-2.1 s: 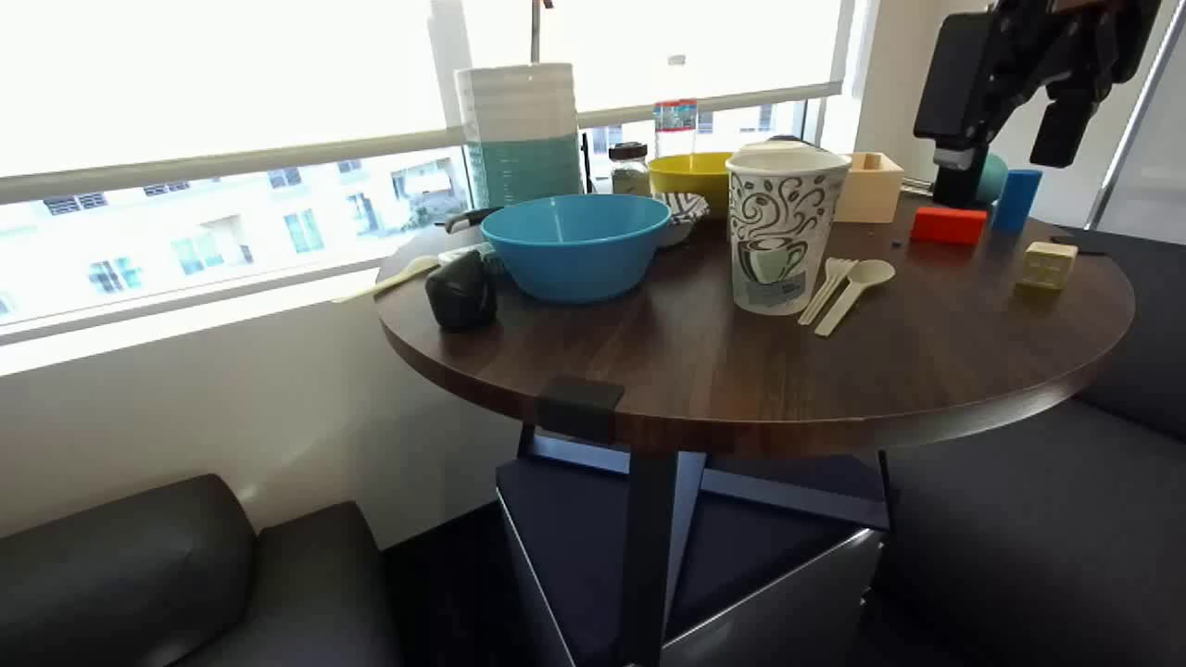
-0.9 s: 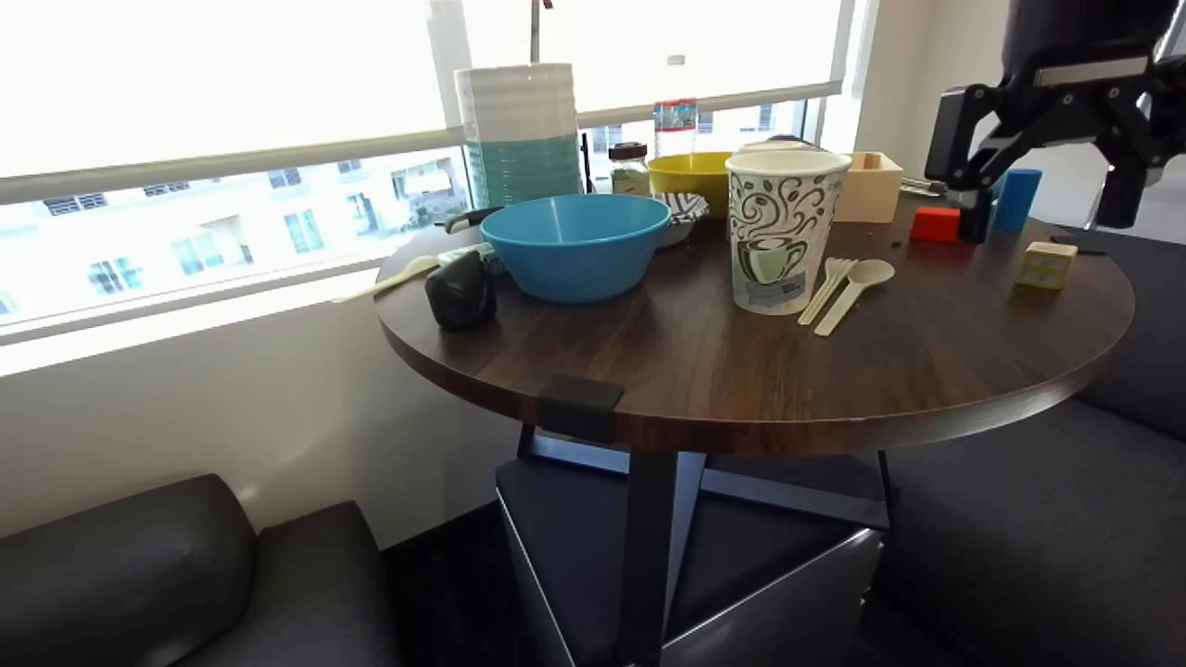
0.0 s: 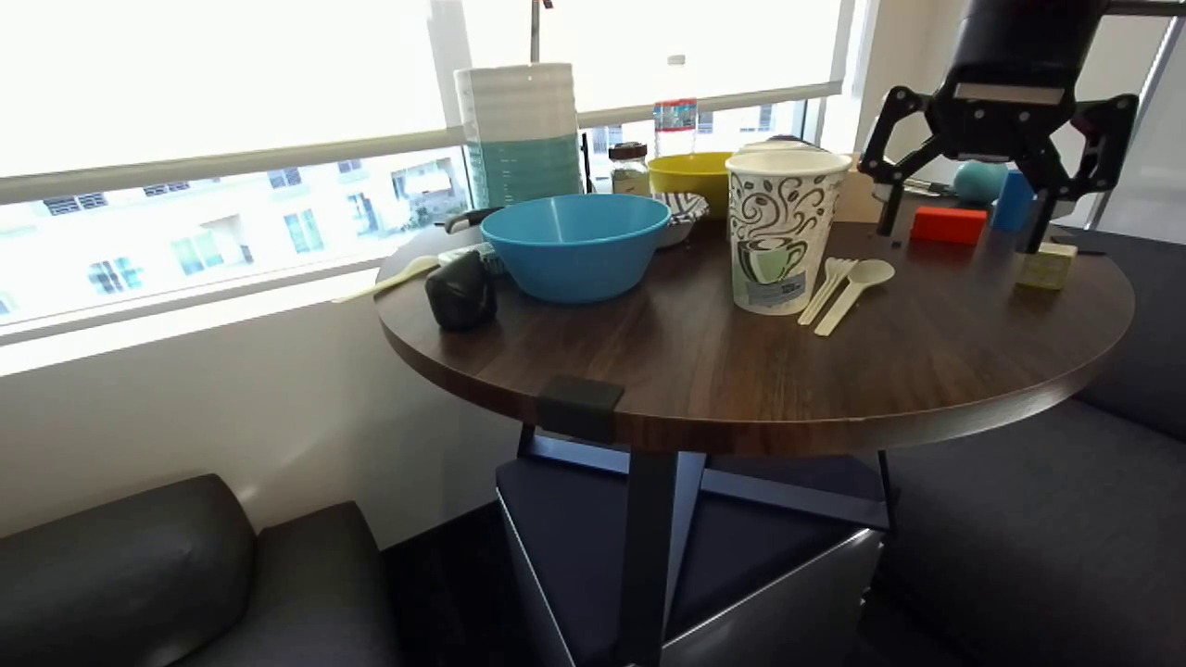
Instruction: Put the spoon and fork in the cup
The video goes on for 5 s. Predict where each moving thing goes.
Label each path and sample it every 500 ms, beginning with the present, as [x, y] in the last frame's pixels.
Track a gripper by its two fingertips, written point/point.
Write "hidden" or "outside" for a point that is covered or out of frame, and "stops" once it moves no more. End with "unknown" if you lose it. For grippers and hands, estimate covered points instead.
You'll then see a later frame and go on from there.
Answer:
cream plastic spoon: [854, 293] [854, 293] [854, 293] [854, 293] [855, 293] [847, 289] [829, 283] [810, 276] [815, 263] [831, 242] [864, 191]
cream plastic fork: [827, 289] [827, 289] [827, 289] [827, 288] [829, 288] [838, 286] [856, 279] [873, 272] [886, 261] [906, 261] [962, 308]
patterned paper cup: [782, 230] [782, 230] [782, 230] [782, 230] [782, 230] [774, 228] [758, 226] [741, 223] [744, 222] stops
gripper: [1018, 252]/[889, 237] [1010, 266]/[882, 249] [958, 259]/[846, 233] [928, 274]/[829, 250] [909, 281]/[822, 260] [912, 281]/[814, 258] [879, 286]/[831, 274] [852, 278]/[845, 276] [852, 276]/[845, 275] [887, 249]/[879, 247] [950, 205]/[940, 205]

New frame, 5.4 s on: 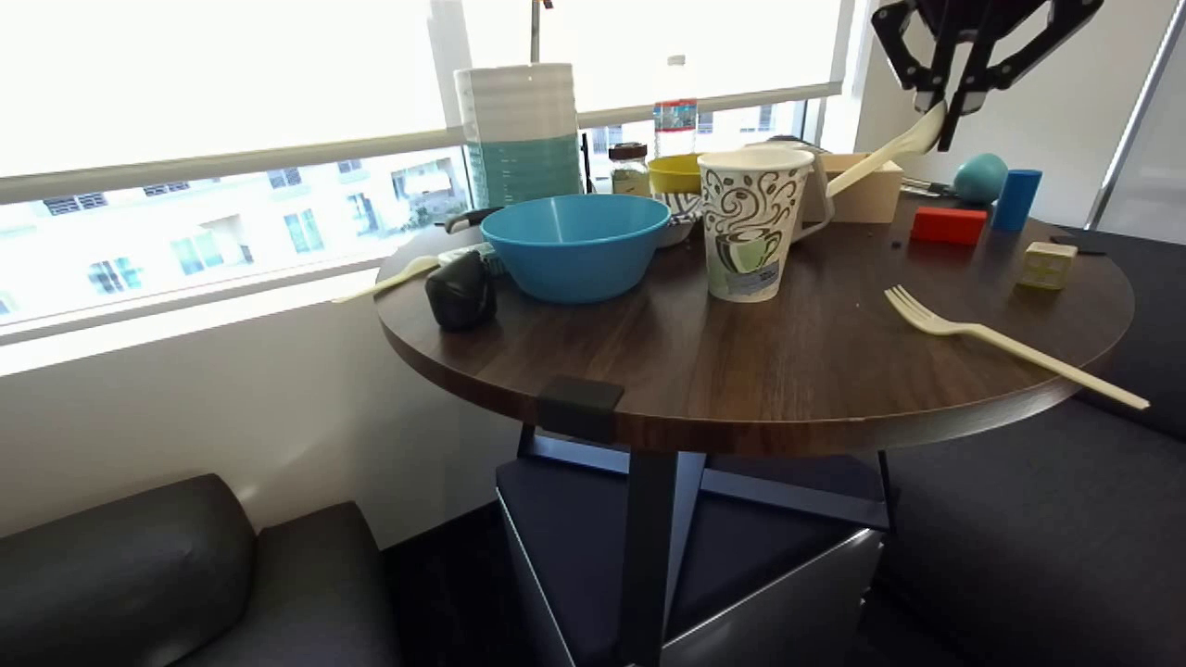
cream plastic spoon: [889, 150] [851, 129] [813, 108] [783, 106] [771, 141] [758, 176] [752, 193] stops
gripper: [939, 150]/[929, 150] [908, 87]/[898, 86] [843, 55]/[834, 54] [806, 61]/[799, 61] [793, 94]/[785, 94] [822, 62]/[765, 61] [954, 60]/[842, 49] [1013, 151]/[888, 141] [1002, 238]/[870, 227] [982, 270]/[848, 263] [962, 290]/[853, 284]

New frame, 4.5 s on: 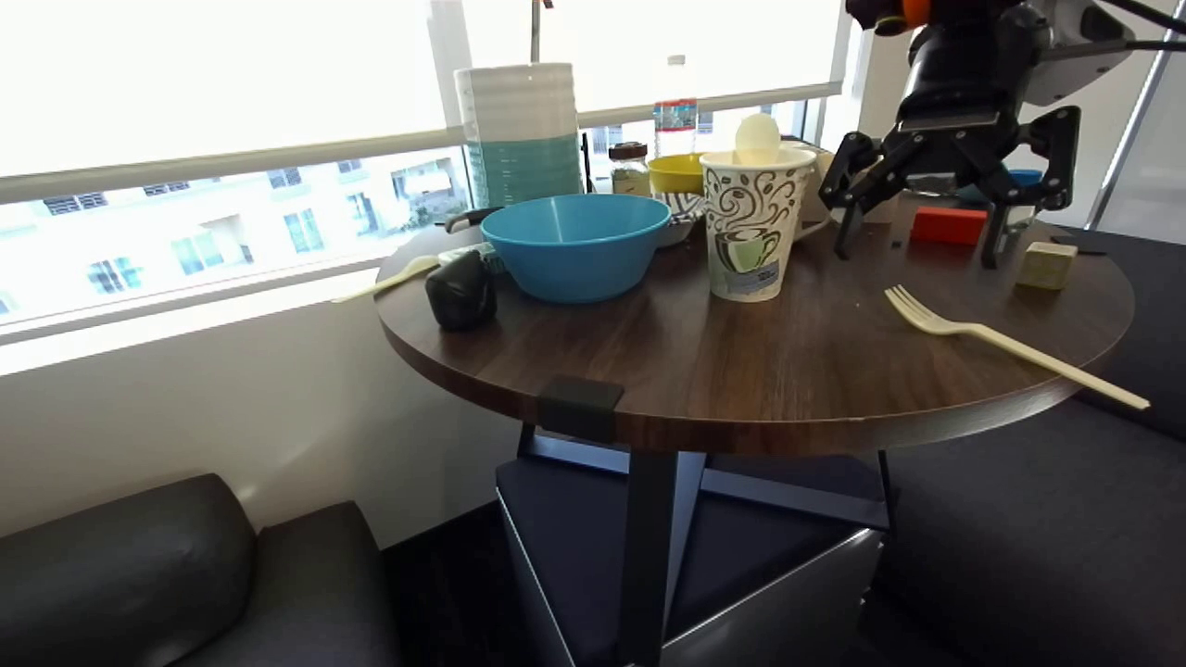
cream plastic fork: [1006, 345] [1006, 345] [1006, 345] [1007, 345] [1017, 348] [1000, 321] [962, 187] [893, 148] [824, 109] [759, 76] [752, 140]
gripper: [983, 269]/[849, 261] [965, 289]/[851, 283] [944, 296]/[866, 292] [942, 303]/[869, 299] [910, 306]/[898, 306] [912, 262]/[907, 262] [938, 102]/[933, 101] outside outside outside [778, 55]/[775, 52]

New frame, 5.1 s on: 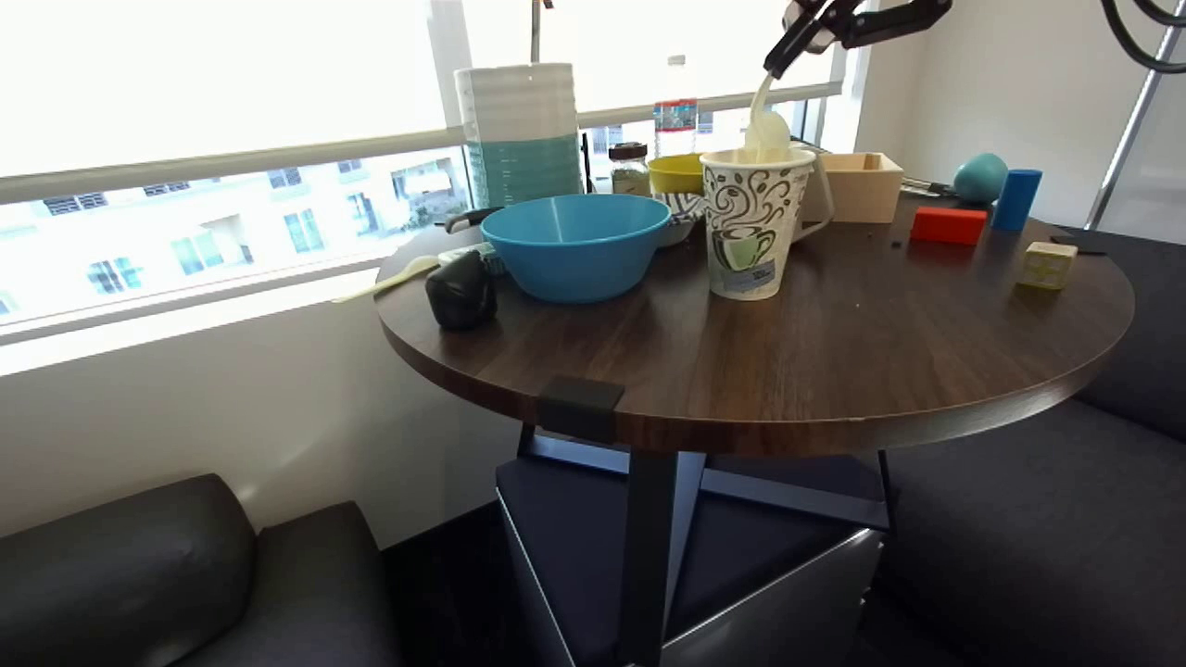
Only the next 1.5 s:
cream plastic fork: [751, 157] [754, 194] stops
gripper: [777, 75]/[774, 73] [795, 107]/[756, 76] [865, 86]/[773, 27] [903, 48]/[801, 6]

